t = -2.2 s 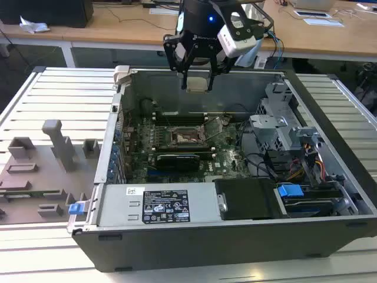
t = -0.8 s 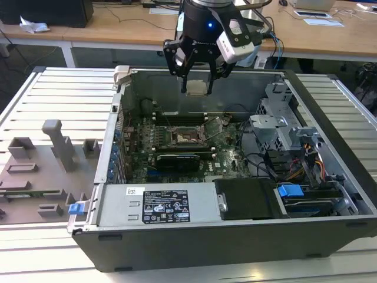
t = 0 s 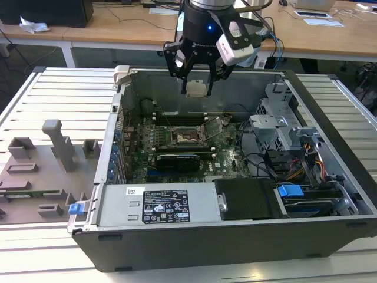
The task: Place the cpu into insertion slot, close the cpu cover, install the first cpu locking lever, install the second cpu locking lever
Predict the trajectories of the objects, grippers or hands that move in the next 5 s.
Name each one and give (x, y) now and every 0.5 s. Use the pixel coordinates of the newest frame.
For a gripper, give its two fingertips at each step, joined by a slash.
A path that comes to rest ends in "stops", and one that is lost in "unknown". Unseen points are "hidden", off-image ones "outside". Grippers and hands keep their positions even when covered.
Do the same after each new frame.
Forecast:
silver cpu chip: (196, 90) (196, 93) (195, 94) (195, 96) (195, 97) (195, 99) (194, 100) (194, 102) (194, 103) (194, 105) (194, 107)
gripper: (207, 94)/(186, 93) (206, 97)/(185, 96) (205, 99)/(185, 98) (205, 99)/(185, 98) (205, 100)/(185, 99) (205, 101)/(185, 101) (204, 103)/(185, 102) (204, 104)/(184, 104) (204, 106)/(184, 106) (203, 109)/(184, 108) (203, 111)/(184, 110)

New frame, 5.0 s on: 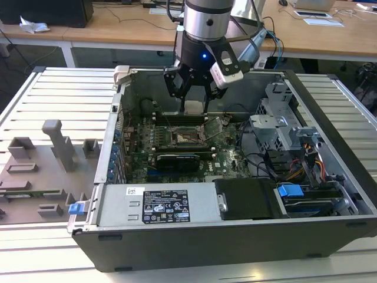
silver cpu chip: (194, 107) (193, 109) (193, 111) (193, 113) (193, 116) (193, 118) (193, 120) (193, 121) stops
gripper: (203, 111)/(184, 110) (203, 113)/(184, 112) (203, 114)/(184, 113) (202, 116)/(184, 116) (202, 119)/(183, 118) (202, 121)/(184, 120) (202, 124)/(184, 123) (202, 125)/(185, 124) stops

